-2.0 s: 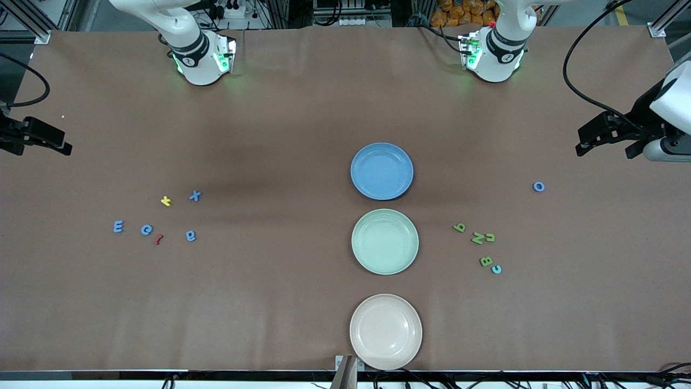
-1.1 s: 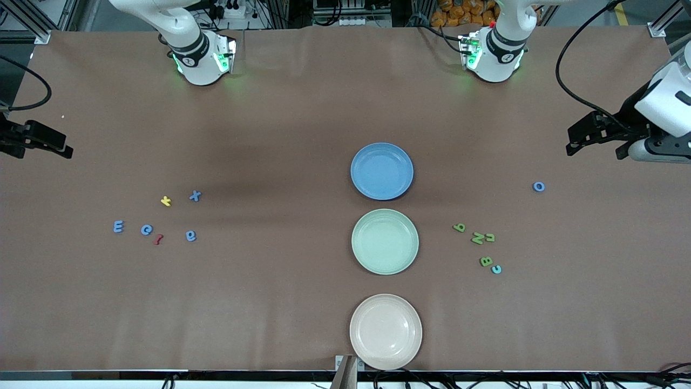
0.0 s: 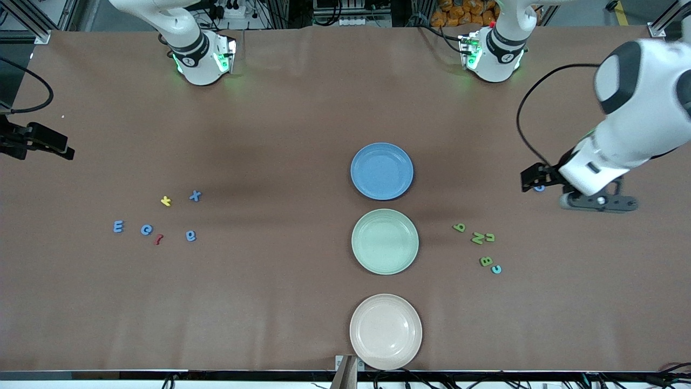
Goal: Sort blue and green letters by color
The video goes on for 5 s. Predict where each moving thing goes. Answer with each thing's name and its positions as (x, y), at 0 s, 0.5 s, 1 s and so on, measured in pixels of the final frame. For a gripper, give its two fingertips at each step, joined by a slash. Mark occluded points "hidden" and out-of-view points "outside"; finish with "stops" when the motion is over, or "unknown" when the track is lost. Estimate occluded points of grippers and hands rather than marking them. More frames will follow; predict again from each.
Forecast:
robot's left gripper: (526, 189)/(564, 191) (505, 201)/(539, 203) (480, 214)/(512, 213) (467, 226)/(495, 216) (459, 239)/(480, 221) (450, 237)/(469, 218) (448, 236)/(463, 216) (453, 238)/(467, 217) (454, 240)/(469, 219) (454, 242)/(468, 220) (454, 238)/(460, 228)
robot's right gripper: (29, 156)/(72, 156) (40, 167)/(81, 167) (93, 191)/(127, 196) (142, 196)/(170, 206) (171, 193)/(195, 204) (180, 195)/(203, 206) (183, 194)/(201, 203) (190, 194)/(201, 200) (193, 195)/(201, 199) (192, 191)/(200, 194) (236, 188)/(246, 188)

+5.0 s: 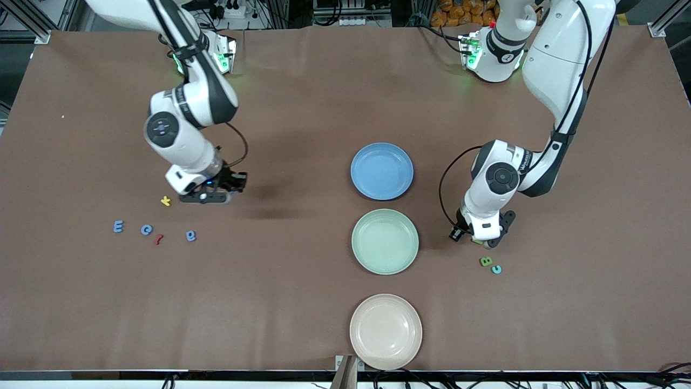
robot's left gripper: (454, 238)/(461, 227) (455, 237)/(459, 231) (444, 247)/(449, 241) (428, 251)/(433, 245) (407, 248)/(412, 242) (385, 236)/(396, 226) (410, 244)/(431, 226) (434, 239)/(458, 225) (467, 244)/(490, 230) (466, 245)/(489, 231) (479, 243)/(501, 224)
robot's right gripper: (232, 189)/(242, 189) (297, 183)/(307, 181) (351, 171)/(361, 169) (366, 157)/(383, 153) (346, 168)/(374, 164) (287, 193)/(317, 198) (242, 216)/(269, 226) (207, 226)/(232, 239) (181, 231)/(207, 244) (170, 235)/(198, 243) (169, 236)/(197, 242)

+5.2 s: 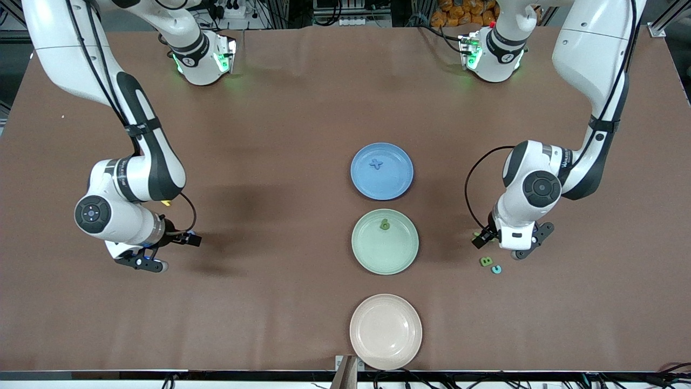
blue letter g: (191, 236) (191, 236) (191, 236) (191, 236) hidden (191, 236) (191, 236) (191, 236) (192, 236) (195, 236) (207, 232)
robot's left gripper: (480, 243)/(500, 223) (478, 240)/(498, 222) (482, 242)/(503, 224) (497, 247)/(512, 224) (493, 250)/(502, 226) (494, 254)/(500, 228) (495, 254)/(499, 228) (490, 253)/(495, 227) (490, 253)/(494, 229) (492, 250)/(492, 242) (493, 251)/(493, 243)
robot's right gripper: (169, 236)/(197, 242) (169, 236)/(197, 242) (169, 236)/(197, 242) (173, 238)/(201, 243) (173, 238)/(200, 241) (178, 234)/(204, 237) (180, 233)/(203, 235) (185, 233)/(199, 235) (188, 234)/(196, 235) (192, 234)/(200, 235) (198, 229)/(207, 230)

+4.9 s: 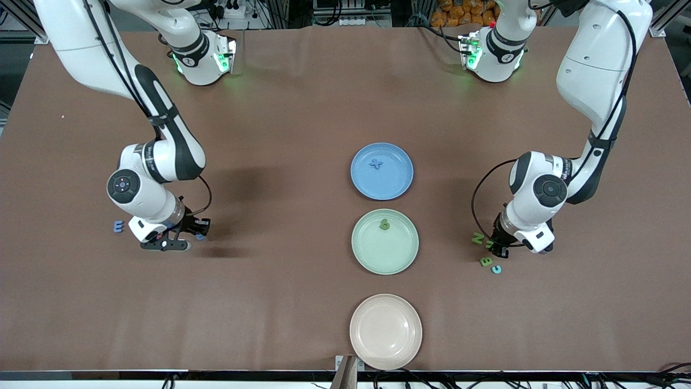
blue letter g: (200, 236) (231, 220) (281, 204) (331, 187) (375, 173) stops
small green letter u: (490, 243) (483, 244) (453, 240) (422, 237) (396, 233) stops
robot's left gripper: (493, 251)/(493, 242) (488, 252)/(488, 244) (448, 246)/(450, 238) (407, 236)/(410, 229) (399, 240)/(405, 229) (422, 256)/(434, 233) (457, 262)/(468, 237) (473, 260)/(483, 235) (471, 256)/(480, 231) (474, 248)/(483, 222) (487, 249)/(494, 223)
robot's right gripper: (196, 232)/(205, 233) (225, 218)/(234, 219) (283, 195)/(292, 195) (330, 168)/(339, 169) (365, 161)/(373, 161) (364, 158)/(386, 157) (339, 169)/(367, 171) (298, 187)/(326, 192) (230, 216)/(258, 222) (172, 228)/(201, 233) (144, 232)/(173, 234)

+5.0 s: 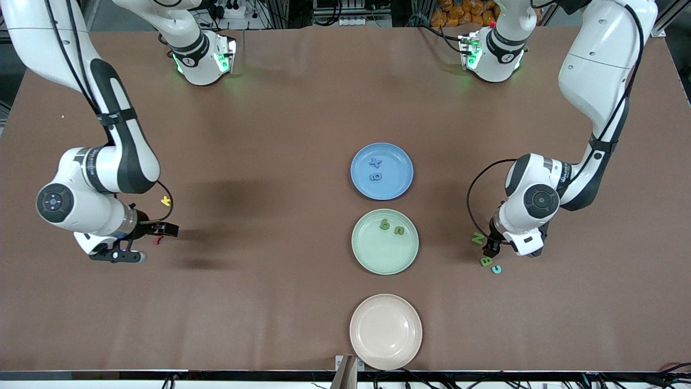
blue letter E: hidden hidden (119, 226) (119, 226) (119, 226) (119, 226) (122, 229) (122, 229) (122, 229) (173, 225) hidden
green letter N: (477, 238) (477, 238) (477, 238) hidden hidden (477, 240) (477, 240) (478, 243) (457, 245) (416, 237) (399, 235)
robot's left gripper: (487, 249)/(494, 223) (483, 250)/(490, 224) (476, 249)/(483, 223) (472, 250)/(479, 224) (473, 250)/(480, 224) (475, 251)/(482, 225) (477, 249)/(480, 233) (480, 248)/(482, 238) (458, 252)/(459, 242) (413, 242)/(416, 232) (396, 247)/(402, 231)
robot's right gripper: (145, 232)/(175, 234) (126, 237)/(156, 236) (94, 233)/(124, 227) (85, 228)/(115, 225) (98, 223)/(125, 223) (115, 224)/(131, 225) (121, 225)/(130, 227) (121, 226)/(129, 227) (119, 226)/(128, 226) (163, 223)/(171, 222) (241, 207)/(250, 208)

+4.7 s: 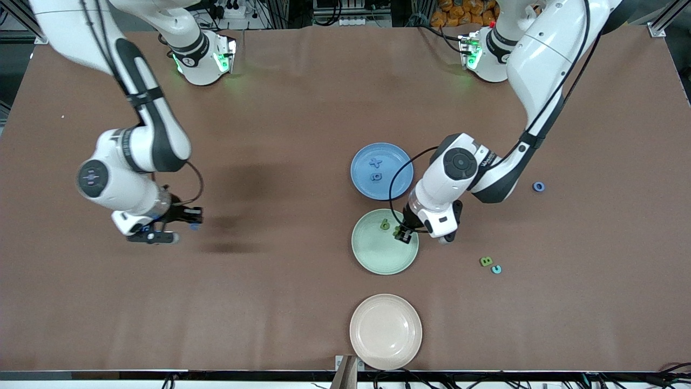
blue letter E: (194, 224) hidden hidden hidden hidden (392, 158) stops
robot's left gripper: (399, 239)/(402, 230) (403, 255)/(410, 233) (440, 266)/(448, 240) (460, 264)/(474, 241) (462, 262)/(485, 247) (476, 258)/(503, 249) (474, 263)/(501, 254) (473, 264)/(500, 255) (477, 263)/(492, 257) (479, 263)/(488, 259) (464, 266)/(473, 261)
robot's right gripper: (191, 220)/(199, 220) (268, 196)/(276, 196) (330, 172)/(339, 171) (373, 157)/(382, 154) (356, 156)/(384, 154) (286, 198)/(315, 204) (204, 224)/(230, 237) (137, 221)/(160, 238) (131, 221)/(152, 237) (124, 218)/(144, 233) (130, 221)/(150, 235)

